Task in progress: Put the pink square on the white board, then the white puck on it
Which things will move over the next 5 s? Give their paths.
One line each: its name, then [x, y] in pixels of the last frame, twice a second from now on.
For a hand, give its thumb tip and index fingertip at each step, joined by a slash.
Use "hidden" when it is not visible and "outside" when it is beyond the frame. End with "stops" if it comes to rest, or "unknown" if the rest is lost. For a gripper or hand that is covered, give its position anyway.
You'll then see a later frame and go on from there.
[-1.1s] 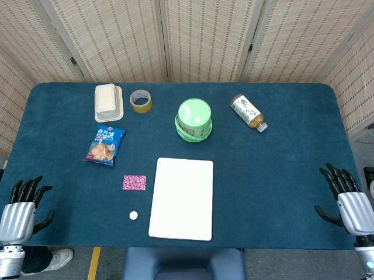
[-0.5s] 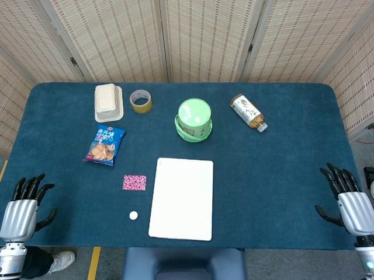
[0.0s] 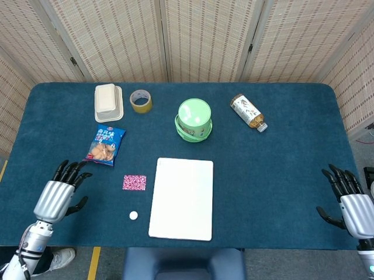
pink patterned card: [134, 183] [134, 183] [134, 183] [134, 183] [134, 183] [134, 183] [136, 183] [155, 189] [172, 198] [176, 201] [176, 201]
left robot hand: [87, 197]/[92, 174] [124, 192]/[133, 171] [131, 190]/[140, 170] [133, 188]/[140, 172] [133, 187]/[140, 173] [133, 187]/[140, 173] [134, 187]/[140, 174] [152, 193]/[159, 178] [168, 203]/[178, 187] [166, 208]/[177, 190] [148, 211]/[158, 196]
right robot hand: [317, 207]/[322, 170] [320, 209]/[325, 171] [321, 208]/[327, 171] [322, 209]/[328, 171] [323, 208]/[329, 171] [322, 208]/[328, 171] [323, 209]/[329, 171] [323, 209]/[329, 171] [325, 208]/[331, 171] [324, 208]/[330, 171] [321, 208]/[326, 171]

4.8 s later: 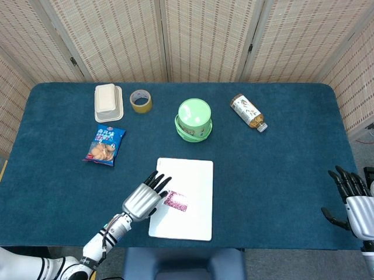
small white puck: [133, 215] [133, 215] [133, 215] [133, 215] [134, 216] [136, 216] [145, 210] [167, 203] [180, 201] stops
left robot hand: [157, 209]/[167, 192] [136, 215]/[145, 202] [133, 220]/[141, 208] [131, 220]/[140, 207] [131, 220]/[139, 207] [133, 220]/[142, 207] [142, 214]/[150, 200] [164, 207]/[174, 192] [178, 205]/[188, 190] [175, 204]/[186, 186] [141, 184]/[148, 163]

